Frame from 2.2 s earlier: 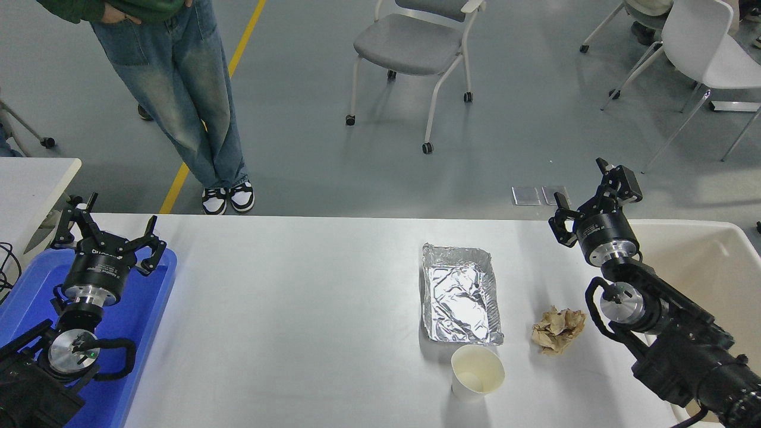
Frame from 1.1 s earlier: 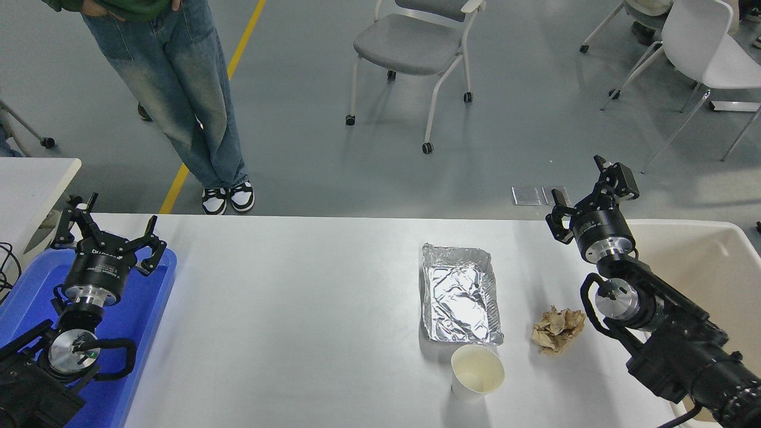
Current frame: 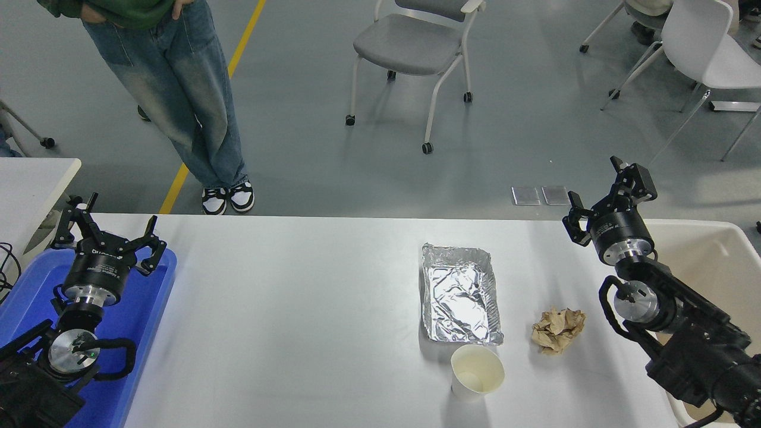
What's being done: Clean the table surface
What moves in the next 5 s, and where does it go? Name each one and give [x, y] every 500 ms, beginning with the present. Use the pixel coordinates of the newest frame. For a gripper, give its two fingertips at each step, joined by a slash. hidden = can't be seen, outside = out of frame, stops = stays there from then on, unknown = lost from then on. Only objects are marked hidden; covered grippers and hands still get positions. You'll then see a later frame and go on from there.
robot's right gripper: [617, 154]/[577, 186] [598, 159]/[563, 193] [600, 156]/[567, 192] [592, 159]/[566, 201] [550, 181]/[540, 225] [525, 230]/[535, 266] [502, 298]/[528, 313] [492, 353]/[525, 345] [487, 371]/[522, 357] [484, 366]/[524, 359] [472, 366]/[514, 367]

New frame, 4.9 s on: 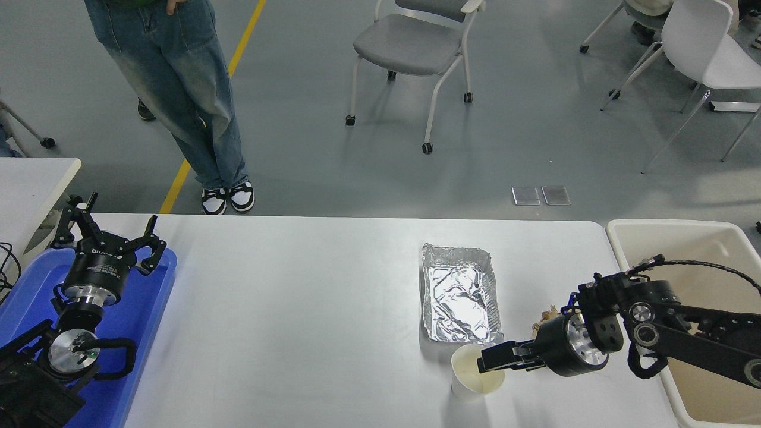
white paper cup: [477, 372] [477, 372] [477, 372] [477, 363] [500, 339] [534, 304] [566, 262] [593, 221] [621, 189] [647, 172] [687, 172]
robot's right gripper: [473, 366]/[515, 366] [466, 369]/[503, 372] [476, 372]/[485, 372] [487, 367]/[487, 367] [508, 343]/[508, 343] [547, 307]/[547, 307] [580, 267]/[580, 267] [611, 223]/[611, 223] [636, 197]/[636, 197] [662, 184]/[662, 184] [712, 180]/[712, 180]

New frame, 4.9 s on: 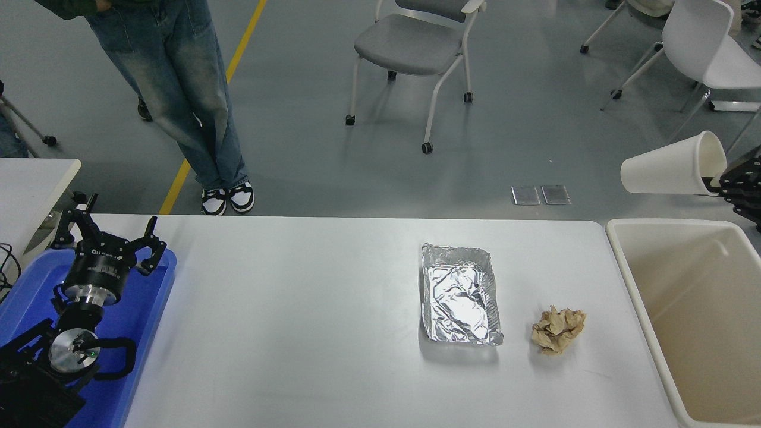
white paper cup: [677, 165] [727, 198] [732, 250] [730, 286] [739, 304] [742, 307] hidden hidden hidden hidden hidden
robot's right gripper: [701, 179]/[701, 179] [742, 210]/[742, 210] [749, 264]/[749, 264] [734, 305]/[734, 305] [751, 317]/[751, 317] [751, 317]/[752, 320] [744, 296]/outside outside outside [740, 162]/[694, 201] [644, 154]/[597, 189]

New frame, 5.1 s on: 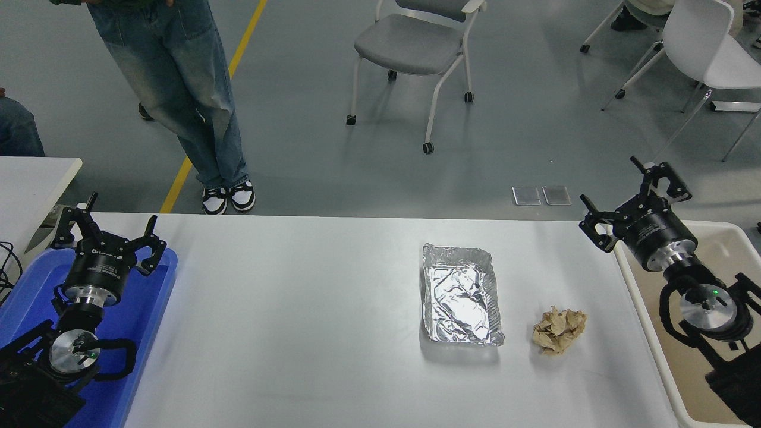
robot's right gripper: [634, 156]/[587, 189] [635, 170]/[584, 195] [640, 175]/[592, 201] [621, 175]/[578, 204] [602, 171]/[564, 205] [544, 170]/[533, 212] [476, 214]/[498, 241] [448, 257]/[481, 267] [454, 274]/[492, 272] [461, 276]/[502, 273] [463, 283]/[504, 286]

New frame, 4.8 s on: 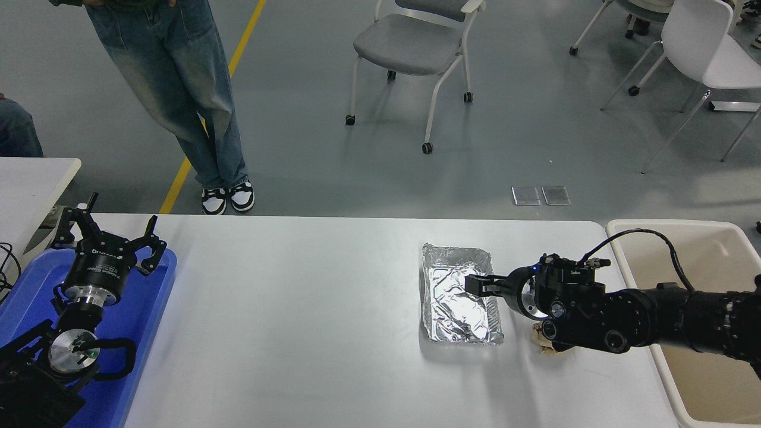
aluminum foil tray: [460, 295] [460, 295] [460, 295] [460, 295] [463, 297] [466, 291] [475, 276] [502, 257] [548, 238] [608, 234] [666, 247]
robot's right gripper: [466, 278]/[507, 278] [456, 292]/[495, 297] [463, 295]/[496, 299] [475, 298]/[494, 298] [486, 296]/[486, 296] [485, 292]/[485, 292] [496, 274]/[496, 274] [525, 253]/[525, 253] [579, 232]/[579, 232] [637, 230]/[637, 230] [699, 251]/[699, 251]

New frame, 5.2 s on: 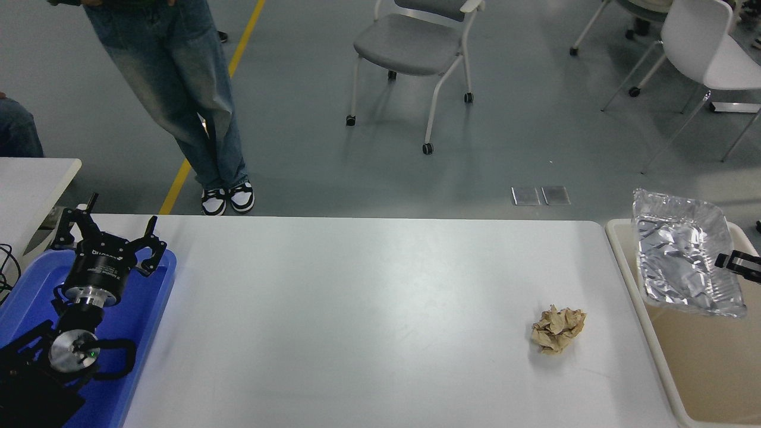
aluminum foil tray: [687, 253] [705, 263] [720, 274] [735, 293] [738, 317] [720, 320] [712, 316] [702, 322] hidden hidden hidden
robot's right gripper: [713, 258]/[713, 258] [733, 271]/[733, 271] [752, 282]/[752, 282] outside outside [756, 317]/[756, 317] [751, 310]/[751, 310] [723, 303]/outside [728, 295]/outside [742, 263]/outside [759, 230]/outside

